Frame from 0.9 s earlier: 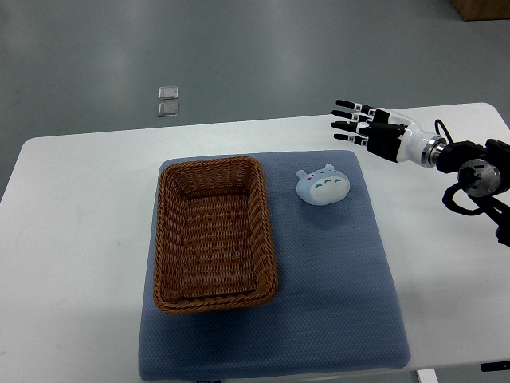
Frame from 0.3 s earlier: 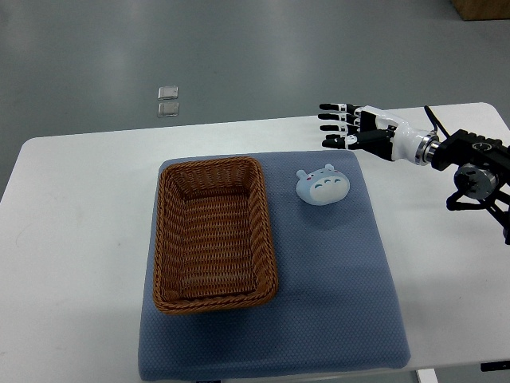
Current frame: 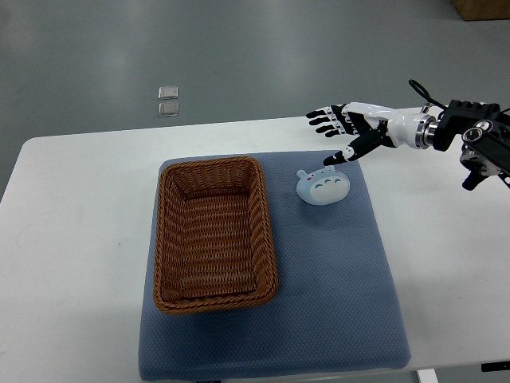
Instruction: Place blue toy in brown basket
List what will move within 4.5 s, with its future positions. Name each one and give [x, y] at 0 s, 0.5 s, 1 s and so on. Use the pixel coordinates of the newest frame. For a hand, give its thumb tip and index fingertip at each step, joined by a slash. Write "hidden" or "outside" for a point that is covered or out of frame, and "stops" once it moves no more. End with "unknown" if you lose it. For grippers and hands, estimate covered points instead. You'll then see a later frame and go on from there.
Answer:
blue plush toy: [323, 187] [323, 187] [322, 186] [271, 179] [219, 172] [198, 216] [196, 230] stops
black and white robot hand: [324, 162]/[307, 115] [331, 193]/[300, 151] [328, 203]/[304, 172] [279, 189]/[256, 156] [229, 176]/[209, 141] [206, 220]/[184, 187] [212, 215]/[176, 174] [248, 157]/[232, 113] [298, 139]/[284, 106] [331, 136]/[312, 112]

